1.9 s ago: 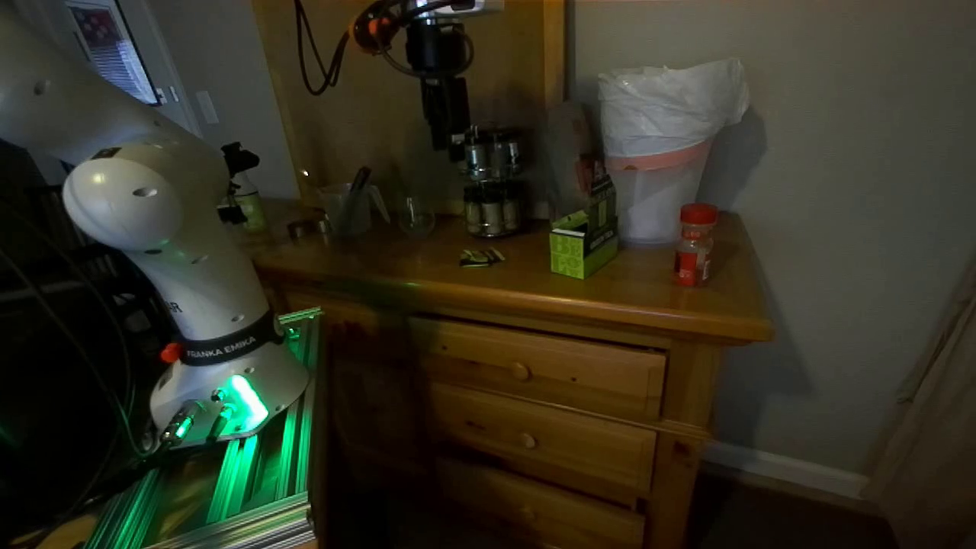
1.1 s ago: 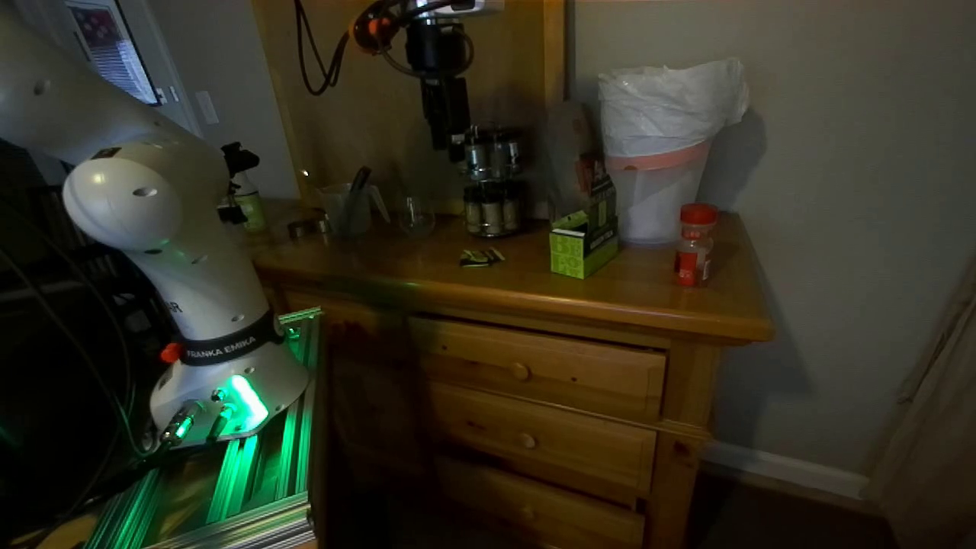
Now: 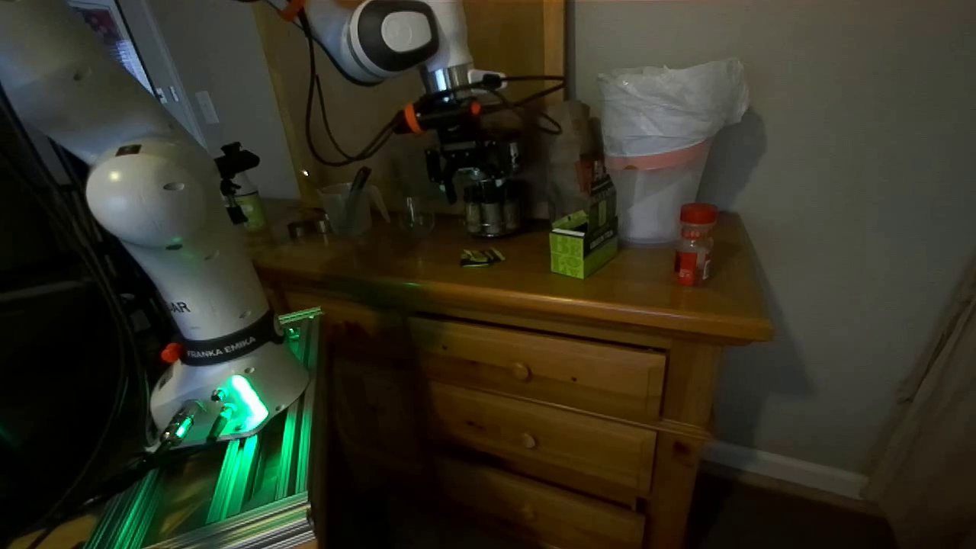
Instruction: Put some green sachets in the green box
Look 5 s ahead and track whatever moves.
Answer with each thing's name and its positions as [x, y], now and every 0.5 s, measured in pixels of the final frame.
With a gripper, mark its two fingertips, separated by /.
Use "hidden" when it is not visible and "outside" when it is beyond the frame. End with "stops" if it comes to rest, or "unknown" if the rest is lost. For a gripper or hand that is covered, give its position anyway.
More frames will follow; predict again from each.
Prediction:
green sachet: [488, 256] [488, 256] [488, 256] [488, 256] [476, 252] [473, 251] [465, 250] stops
green sachet: [474, 259] [474, 259] [474, 259] [474, 259] [470, 259] [468, 259] [460, 257] stops
gripper: [498, 199]/[456, 202] [475, 219]/[433, 225] [476, 218]/[435, 228] [492, 221]/[462, 238] [490, 239]/[463, 261] [493, 238]/[464, 261] [483, 241]/[452, 261] [483, 243]/[452, 262] [484, 243]/[452, 262] [493, 227]/[462, 249] [486, 233]/[463, 256]

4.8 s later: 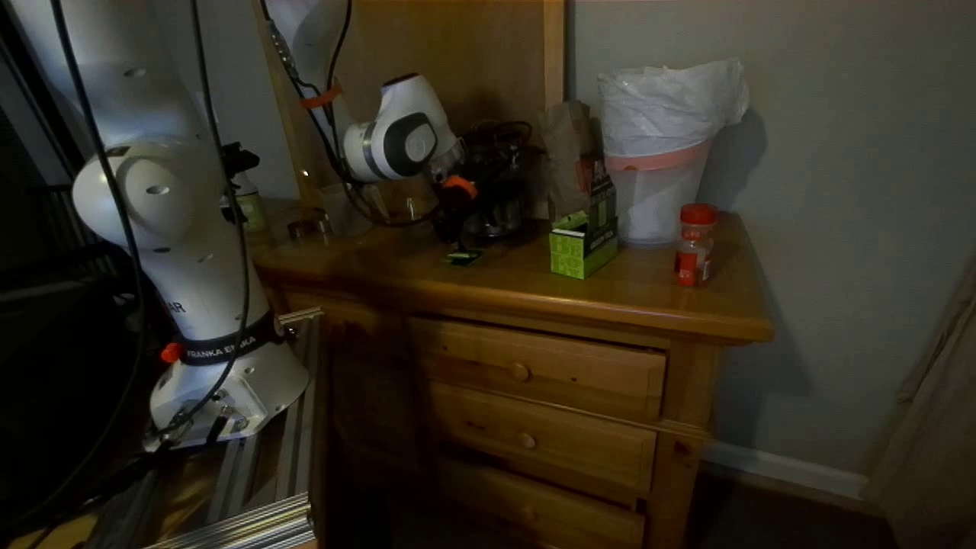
green sachet: [462, 255] [465, 252] [470, 252] [478, 252] [485, 253] [493, 235] [512, 217] [531, 199] [551, 189] [571, 202] [575, 219]
green sachet: [458, 258] [459, 256] [463, 256] [473, 256] [483, 255] [501, 250] stops
gripper: [492, 226]/[465, 250] [484, 238]/[465, 261] [491, 235]/[468, 261] [492, 242]/[476, 260] [496, 247]/[492, 252] [515, 220]/[514, 221] [526, 171]/[525, 173] [533, 189]/[532, 191] [557, 184]/[555, 185] [575, 194]/[573, 195] [576, 207]/[575, 207]

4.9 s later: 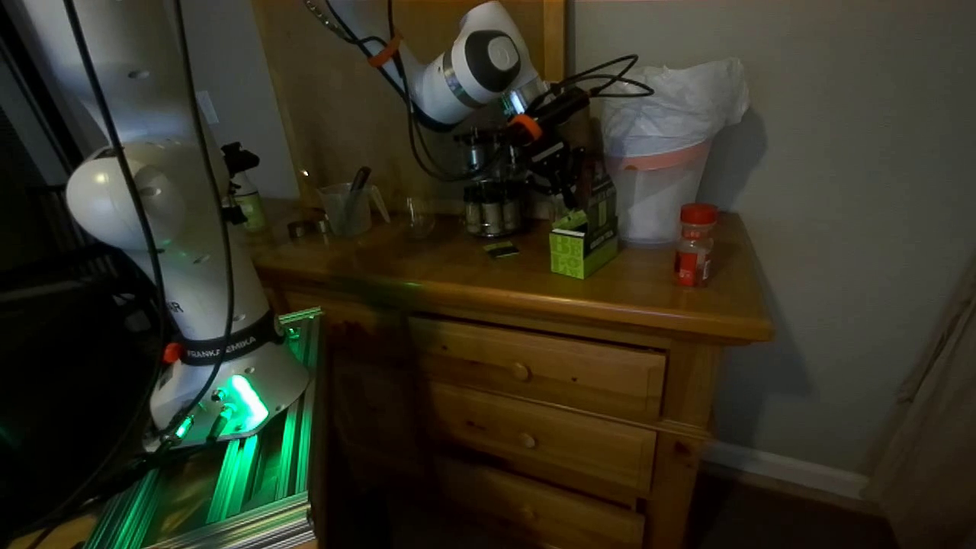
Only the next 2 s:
gripper: [574, 206]/[572, 206] [592, 222]/[590, 223] [601, 212]/[578, 225] [617, 150]/[575, 180] [619, 147]/[577, 179]

